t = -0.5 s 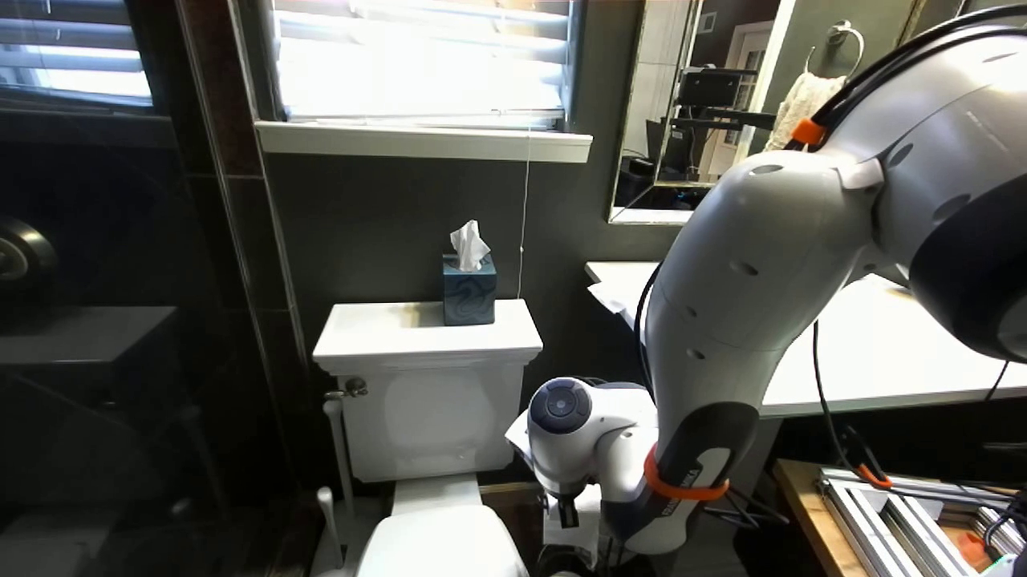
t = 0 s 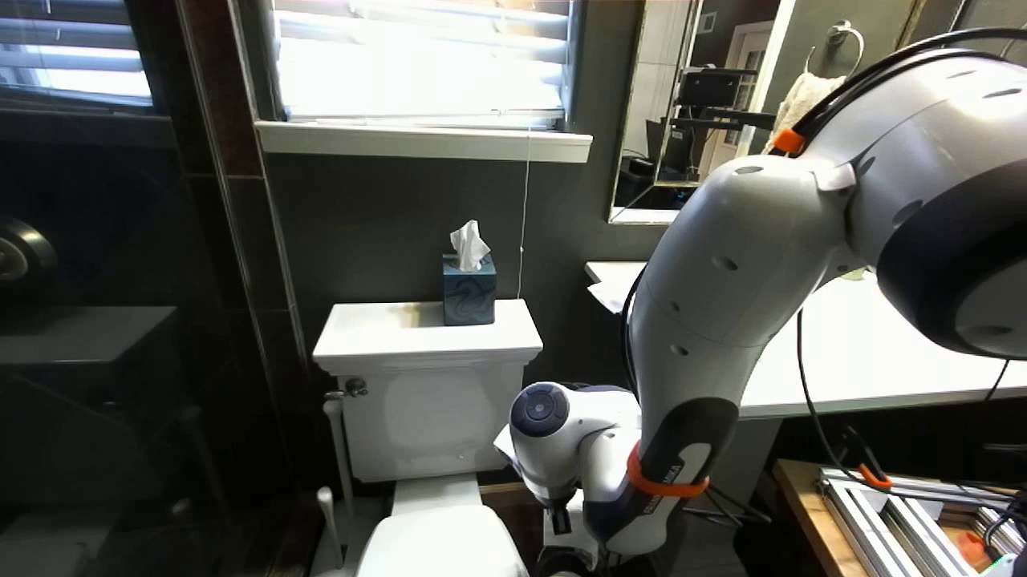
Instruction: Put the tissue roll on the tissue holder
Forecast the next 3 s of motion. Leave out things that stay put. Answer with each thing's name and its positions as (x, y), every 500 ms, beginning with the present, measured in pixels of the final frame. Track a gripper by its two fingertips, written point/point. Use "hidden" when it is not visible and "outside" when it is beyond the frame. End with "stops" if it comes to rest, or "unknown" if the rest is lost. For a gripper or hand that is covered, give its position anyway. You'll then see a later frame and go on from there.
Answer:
gripper: (559, 505)/(559, 505) (558, 513)/(558, 513) (555, 526)/(555, 527) (550, 535)/(550, 536) (540, 538)/(540, 538) (520, 496)/(520, 501) (547, 431)/(544, 462)

